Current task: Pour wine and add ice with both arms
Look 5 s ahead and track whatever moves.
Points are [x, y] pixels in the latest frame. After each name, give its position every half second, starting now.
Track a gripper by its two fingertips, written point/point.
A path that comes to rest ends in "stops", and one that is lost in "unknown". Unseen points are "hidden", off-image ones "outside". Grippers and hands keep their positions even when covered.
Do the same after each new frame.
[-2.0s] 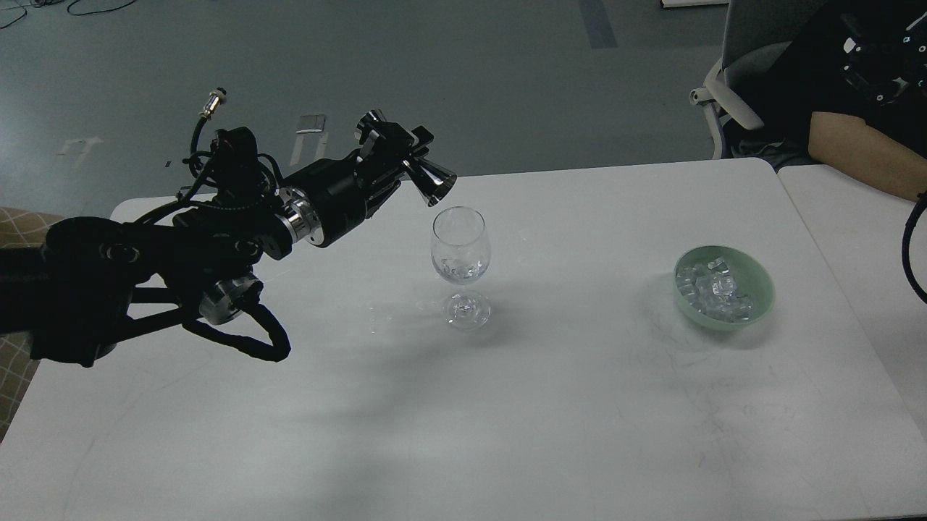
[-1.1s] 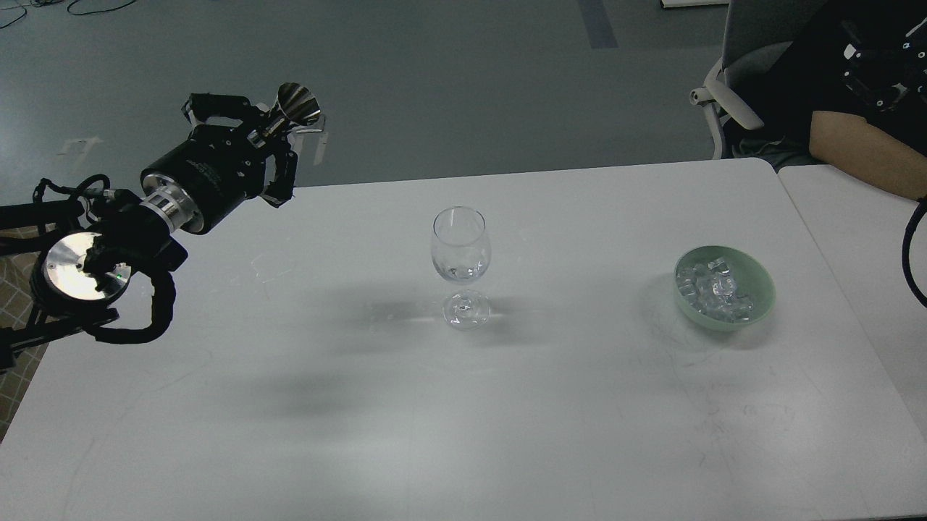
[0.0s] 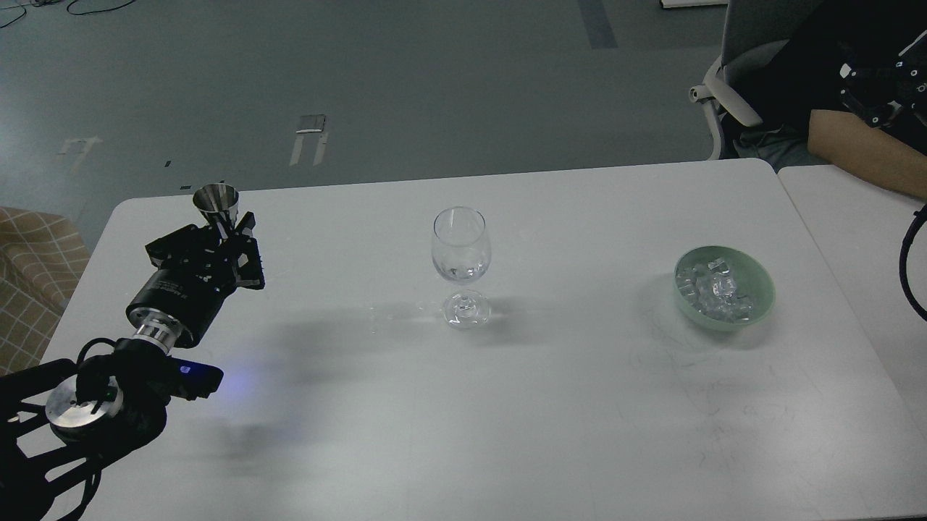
steel jigger: [223, 219] [229, 259] [222, 252] [218, 270] [212, 283] [211, 291] [210, 295] [208, 300] [206, 304] stops
robot's left gripper: [235, 220]/[251, 223] [231, 252]/[247, 255] [223, 245]/[240, 246] [212, 266]/[229, 266] [207, 272]/[225, 272] [208, 280]/[226, 280] [206, 284]/[225, 284] [201, 287]/[224, 287] [196, 292]/[230, 292] [182, 300]/[238, 300] [163, 312]/[224, 313]

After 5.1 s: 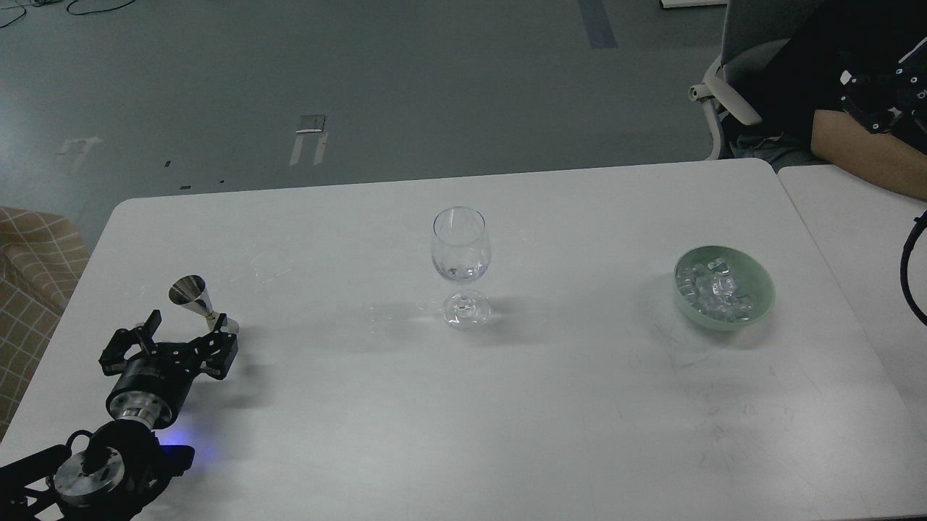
robot's left gripper: [156, 316]/[217, 318] [38, 332]/[110, 350] outside outside/[169, 66] outside/[256, 40] outside/[311, 50] outside/[321, 32] outside/[378, 33] outside/[363, 26] outside/[361, 30] outside/[353, 28]
robot's right gripper: outside/[842, 51] outside/[849, 50] outside/[860, 46] outside/[863, 51] outside/[859, 70] outside/[909, 82] outside outside [827, 192]/[895, 179] [753, 245]/[813, 222] [713, 273]/[766, 250]

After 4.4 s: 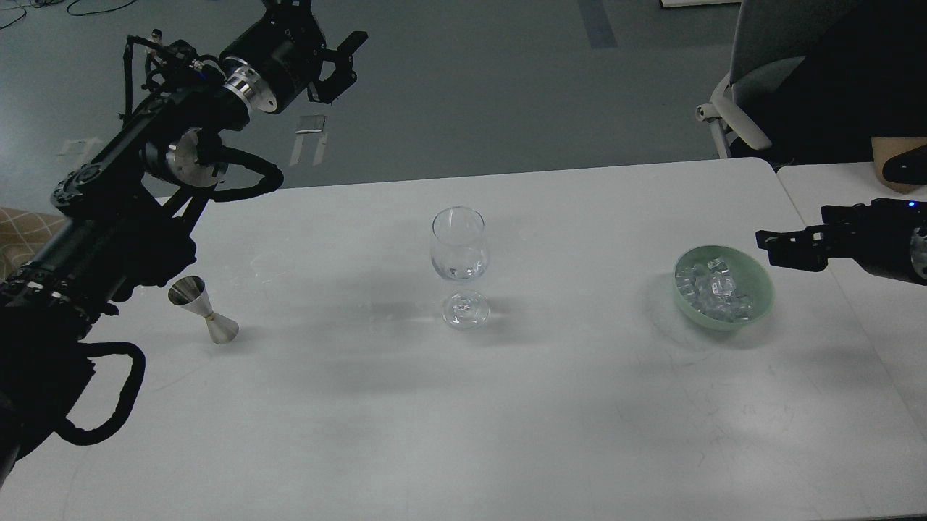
robot's left gripper: outside/[361, 29] outside/[353, 29] outside/[347, 28] outside/[345, 22] outside/[333, 23] outside/[333, 23] outside/[330, 22] stops
robot's right gripper: [757, 244]/[817, 221] [713, 270]/[766, 247] [711, 284]/[762, 263] [705, 292]/[748, 275] [705, 291]/[737, 279] [705, 284]/[731, 274] [703, 283]/[731, 272] [706, 287]/[736, 276] [706, 290]/[736, 279] [709, 291]/[733, 283] [713, 288]/[723, 285]

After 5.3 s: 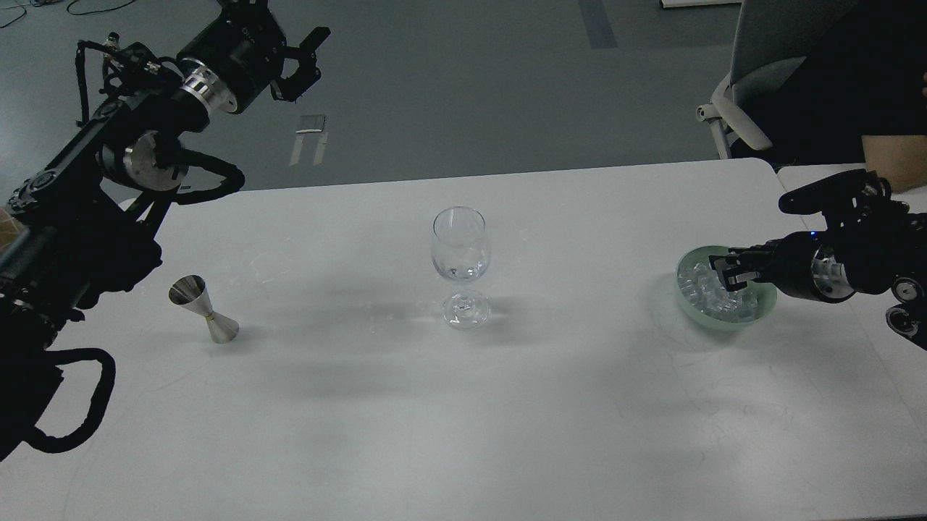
clear ice cube: [721, 275] [729, 172] [531, 121] [457, 161] [436, 207] [429, 218] [430, 220] [434, 222] [448, 228] [462, 233] [466, 234]
robot's right gripper: [714, 267]/[724, 263] [717, 139]/[728, 135] [512, 61]/[523, 53] [443, 157]/[453, 149] [423, 203]/[433, 195] [421, 212]/[431, 204] [422, 212]/[433, 203] [424, 220]/[436, 210] [440, 221]/[452, 211] [450, 234]/[473, 213] [448, 239]/[488, 203]

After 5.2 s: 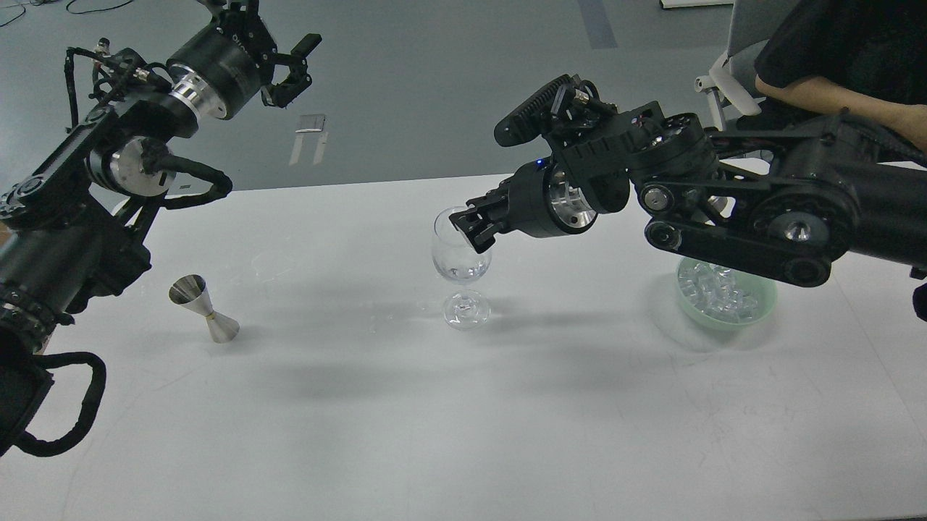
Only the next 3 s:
clear ice cube: [466, 233] [468, 234] [468, 234] [468, 237] [468, 260] stops
robot's right gripper: [448, 239]/[490, 202] [457, 228]/[474, 214] [466, 221]/[466, 221] [456, 233]/[478, 214] [447, 227]/[477, 203] [407, 148]/[465, 114] outside

